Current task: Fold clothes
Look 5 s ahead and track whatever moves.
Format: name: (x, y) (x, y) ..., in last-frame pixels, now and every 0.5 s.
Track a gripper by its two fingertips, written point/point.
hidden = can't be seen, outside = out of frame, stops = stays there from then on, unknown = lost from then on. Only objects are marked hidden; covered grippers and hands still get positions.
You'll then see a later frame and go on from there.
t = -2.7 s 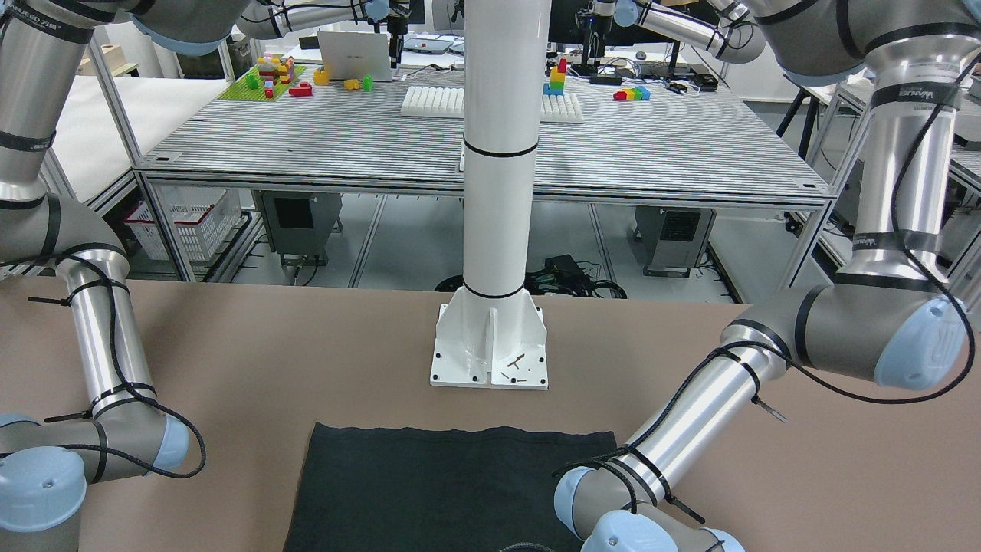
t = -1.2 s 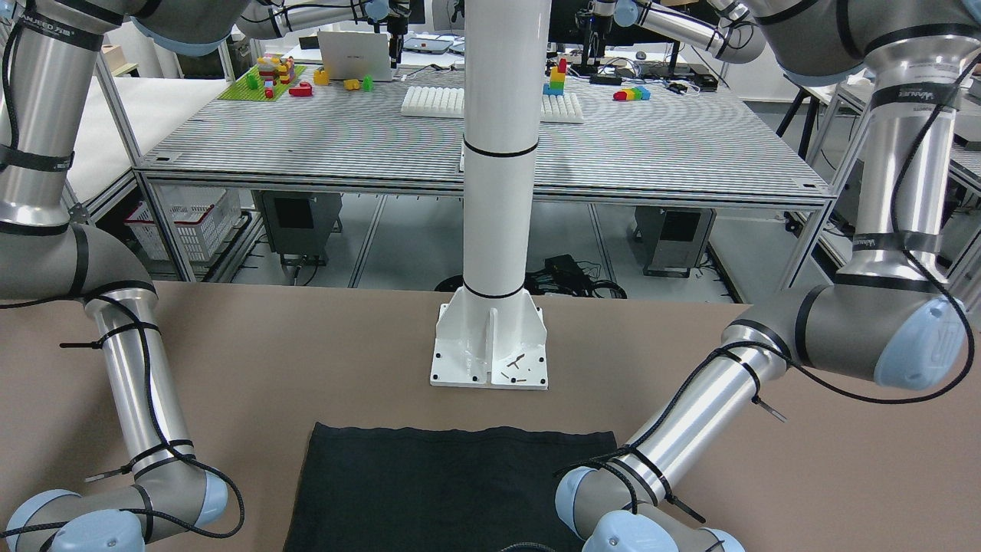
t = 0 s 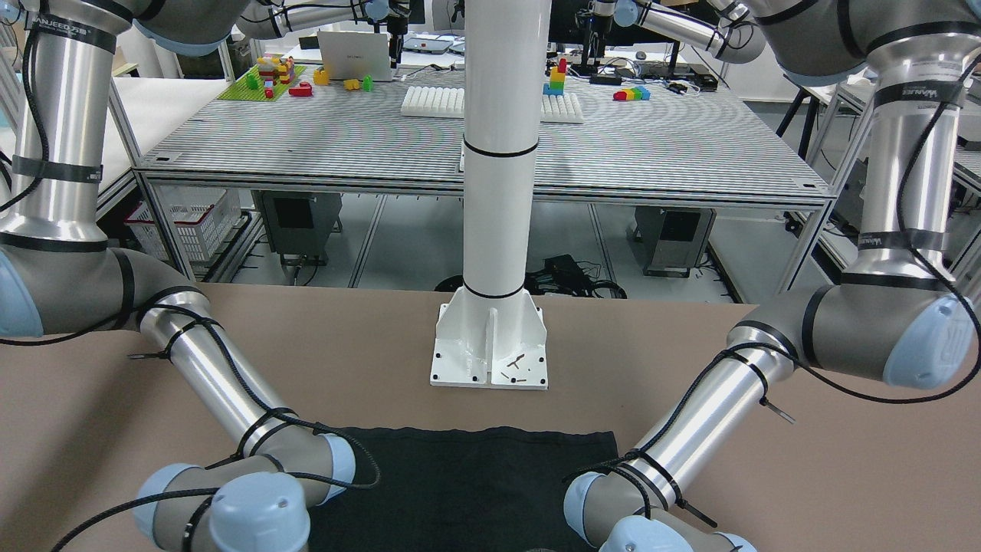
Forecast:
left gripper: outside outside outside outside outside outside (303, 446)/(345, 444) (301, 432)/(339, 431) (299, 420)/(334, 420) stops
right gripper: outside outside outside outside outside outside (598, 443)/(634, 461) (594, 435)/(630, 445) (591, 428)/(625, 431) (596, 431)/(619, 436) (598, 431)/(615, 435)

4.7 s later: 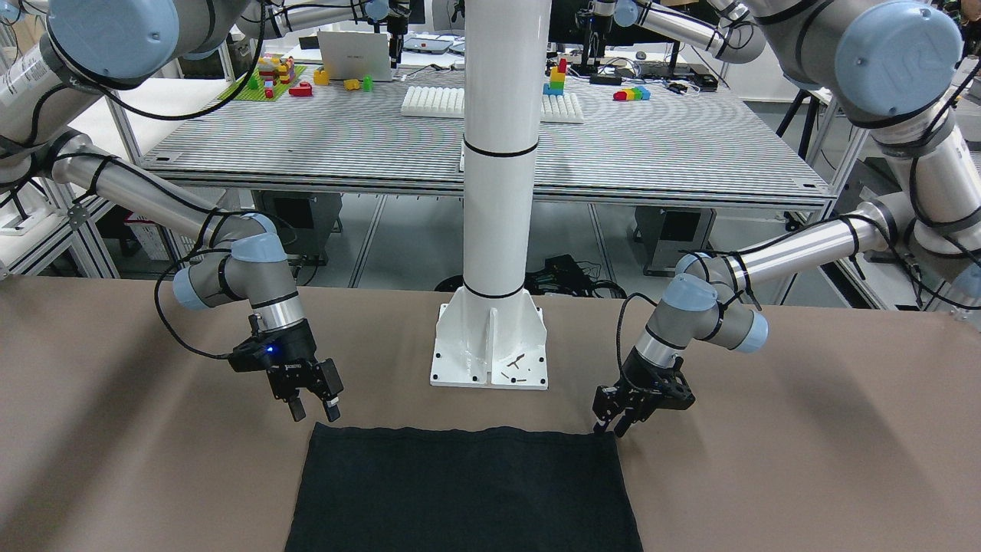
black T-shirt: (464, 492) (464, 492) (464, 492) (464, 492) (464, 492) (464, 492) (465, 492) (466, 492) (469, 490) (474, 483) (485, 455)
left gripper: (299, 420)/(334, 420) (301, 421)/(333, 422) (304, 421)/(331, 424) (306, 422)/(330, 426) (310, 424)/(328, 427) (314, 426)/(326, 427) (318, 428)/(325, 428) (320, 429)/(326, 428) (317, 423)/(323, 422) (317, 407)/(324, 405) (336, 346)/(342, 345)
right gripper: (598, 432)/(618, 437) (598, 430)/(613, 435) (598, 428)/(609, 432) (598, 426)/(604, 430) (598, 426)/(604, 429) (599, 426)/(605, 429) (599, 424)/(605, 427) (597, 414)/(603, 417) (618, 413)/(624, 417) (639, 405)/(645, 409) (638, 352)/(643, 356)

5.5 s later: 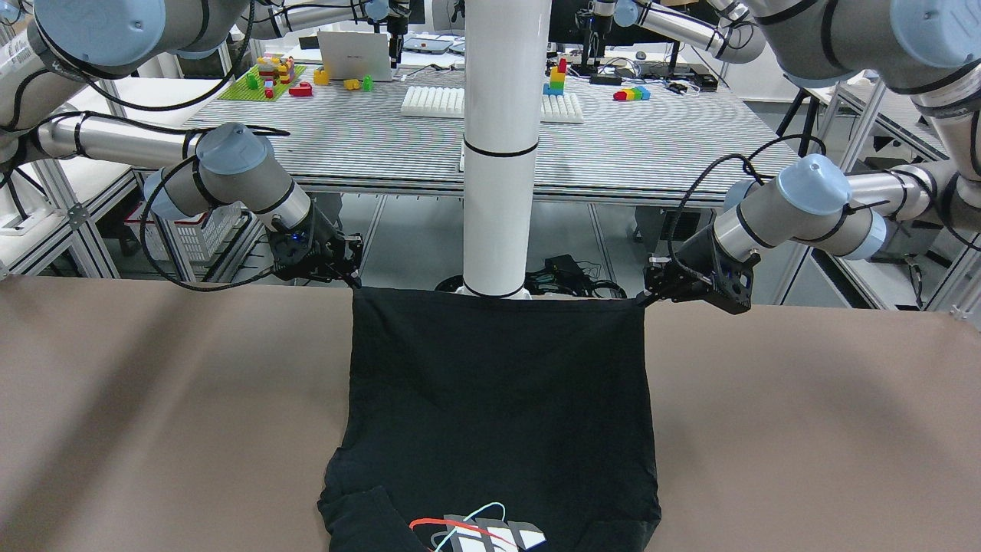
black T-shirt: (495, 428) (493, 453) (491, 478) (490, 495) (488, 512) (487, 524) stops
left gripper: (354, 288)/(360, 287) (330, 340)/(336, 339) (306, 392)/(312, 391) outside outside outside outside outside outside (233, 550)/(302, 550) (234, 550)/(303, 550)
right gripper: (636, 301)/(641, 305) (650, 358)/(655, 364) (663, 416)/(669, 422) outside outside outside outside outside outside (670, 535)/(714, 550) (672, 538)/(703, 550)

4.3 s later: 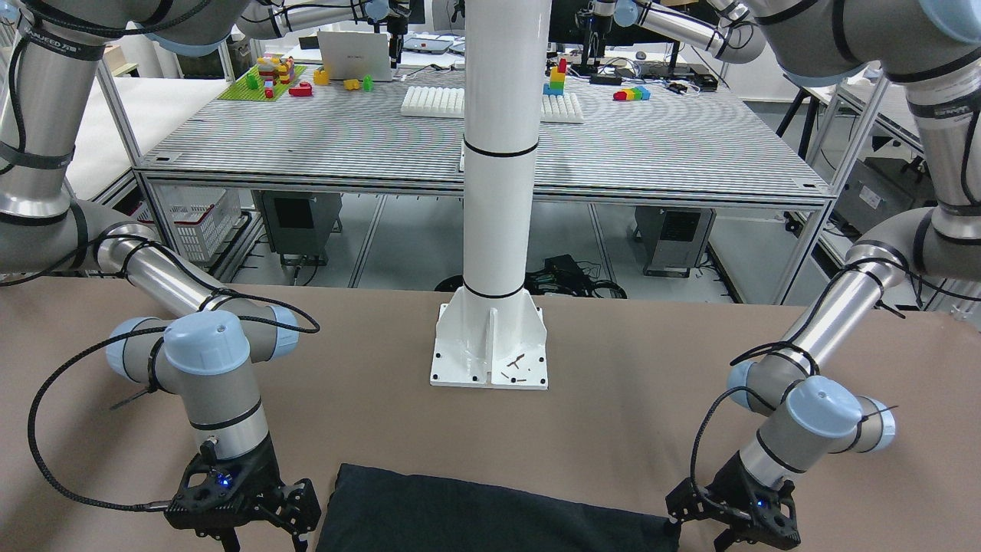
black T-shirt: (487, 524) (482, 523) (477, 522) (471, 521) (490, 526) (513, 532) (522, 535) (527, 537) stops
right gripper: (670, 534)/(719, 550) (671, 537)/(708, 550) (673, 541)/(696, 549) (674, 544)/(685, 549) outside outside outside outside outside outside outside

